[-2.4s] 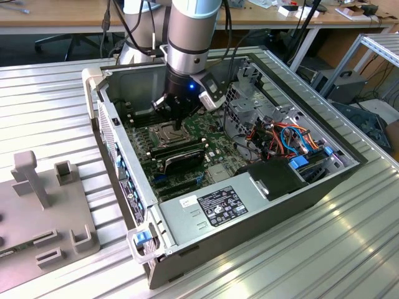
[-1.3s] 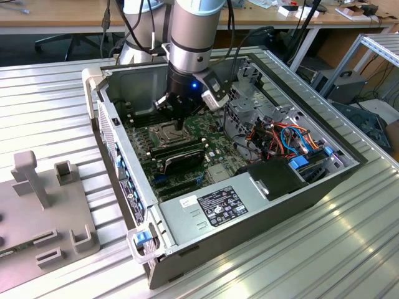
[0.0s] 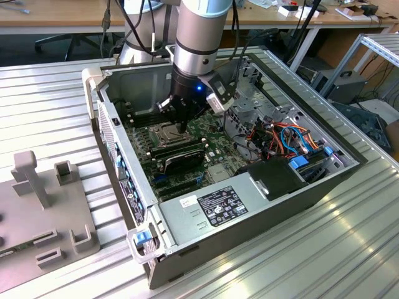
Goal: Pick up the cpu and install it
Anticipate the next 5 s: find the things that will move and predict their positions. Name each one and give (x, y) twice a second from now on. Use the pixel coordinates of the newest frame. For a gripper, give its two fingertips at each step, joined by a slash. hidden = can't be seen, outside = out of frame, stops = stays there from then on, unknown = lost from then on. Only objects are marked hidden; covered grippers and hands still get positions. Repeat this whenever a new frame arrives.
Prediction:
gripper: (182, 130)/(182, 130) (182, 131)/(182, 131) (181, 132)/(181, 132) (178, 132)/(178, 132) (176, 133)/(176, 133) (173, 134)/(173, 134) (172, 135)/(172, 135) (172, 135)/(172, 135) (171, 136)/(171, 136) stops

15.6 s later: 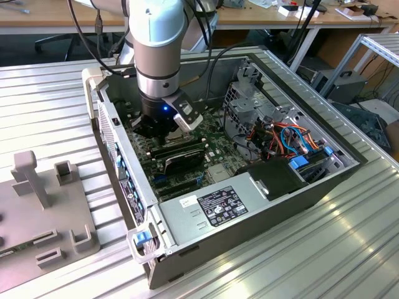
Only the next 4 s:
gripper: (162, 142)/(161, 142) (161, 142)/(161, 142) (161, 142)/(161, 142) (162, 137)/(162, 137) (162, 131)/(162, 131) (163, 131)/(162, 131) (163, 131)/(162, 131) (167, 130)/(166, 130) (168, 128)/(168, 128)

